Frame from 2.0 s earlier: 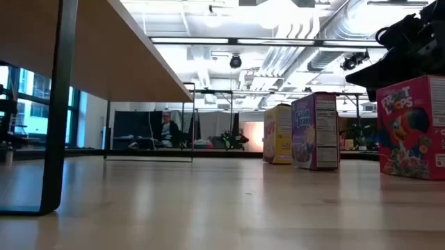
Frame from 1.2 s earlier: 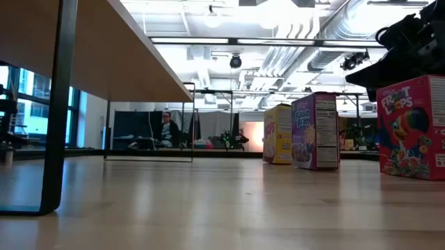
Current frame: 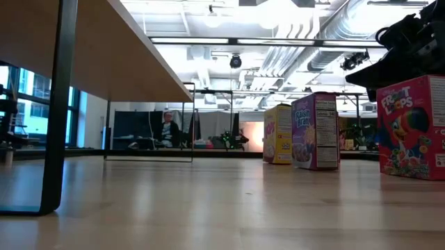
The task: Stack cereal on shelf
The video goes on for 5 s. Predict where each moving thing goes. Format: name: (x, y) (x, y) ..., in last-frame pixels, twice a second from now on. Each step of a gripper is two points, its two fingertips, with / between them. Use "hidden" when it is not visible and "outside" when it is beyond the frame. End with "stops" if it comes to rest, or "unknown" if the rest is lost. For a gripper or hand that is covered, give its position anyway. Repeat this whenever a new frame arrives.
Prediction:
robot's right gripper: (347, 81)/(347, 81) (347, 81)/(347, 81) (347, 81)/(347, 81) (347, 81)/(347, 81) (347, 81)/(347, 81) (341, 52)/(341, 52) (326, 27)/(327, 39) (296, 48)/(311, 53) (316, 98)/(337, 97) (311, 107)/(331, 108) (308, 123)/(329, 123)

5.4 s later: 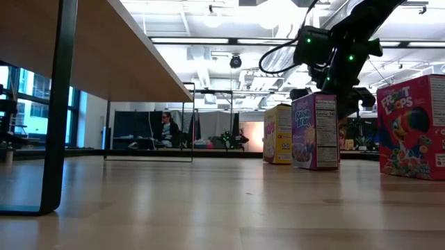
red Froot Loops box: (325, 134) (321, 124) (273, 68) (211, 30) (182, 32) (182, 48) (175, 55) stops
robot's right gripper: (310, 126)/(329, 125) (313, 119)/(322, 118) (270, 49)/(276, 52) (195, 2)/(199, 7) (184, 22)/(191, 27) (178, 33)/(187, 39) (171, 38)/(180, 44) (167, 35)/(181, 45) (160, 24)/(176, 37) (169, 11)/(182, 24) (207, 21)/(216, 28)

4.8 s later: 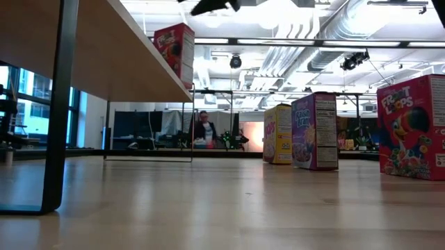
robot's right gripper: (184, 4)/(195, 16) (223, 62)/(224, 62) (205, 72)/(205, 72) (196, 69)/(196, 69) (189, 61)/(189, 61) (181, 51)/(181, 51) (179, 50)/(179, 50) (187, 54)/(187, 54) (275, 57)/(275, 57) (306, 16)/(307, 19) outside

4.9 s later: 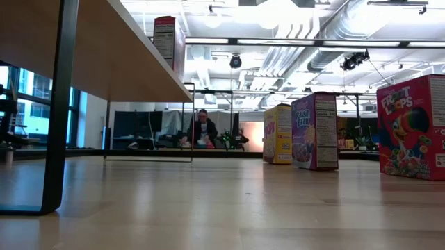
robot's left gripper: (105, 43)/(105, 43) outside outside (122, 11)/outside (122, 12)/outside (123, 8)/outside (124, 10)/outside stops
robot's right gripper: outside outside/(321, 3) outside/(352, 16) (374, 30)/(389, 37) (392, 48)/(404, 50) (393, 31)/(417, 38) (384, 84)/(415, 88) (392, 85)/(422, 87) (389, 74)/(418, 79) (392, 90)/(420, 89) (386, 81)/(413, 81)

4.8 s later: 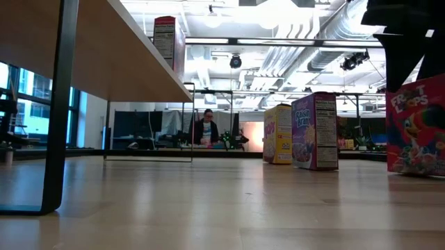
red Froot Loops box: (424, 126) (423, 128) (423, 128) (424, 128) (411, 116) (327, 59) (243, 1) (229, 1) (216, 1) (202, 1) (203, 2)
robot's left gripper: (125, 12)/outside (125, 12)/outside (127, 15)/outside (127, 14)/outside (127, 14)/outside (127, 14)/outside outside outside outside outside outside
robot's right gripper: (389, 90)/(418, 89) (385, 77)/(412, 78) (392, 98)/(419, 97) (404, 118)/(431, 116) (415, 115)/(433, 113) (351, 9)/(358, 20) outside outside outside outside outside

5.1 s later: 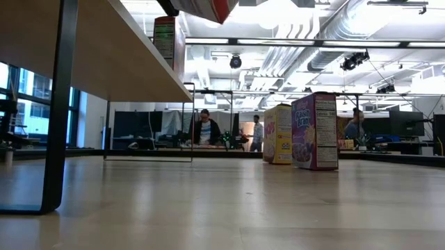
red Froot Loops box: (204, 2) (196, 1) (191, 0) (182, 0) (137, 2) (130, 11) (131, 38) (132, 41) (132, 45) stops
robot's left gripper: outside outside outside outside outside (133, 24)/(137, 17) (137, 49)/(143, 44) (136, 56)/(143, 52) (137, 55)/(145, 49) (129, 29)/(135, 20) (118, 3)/outside

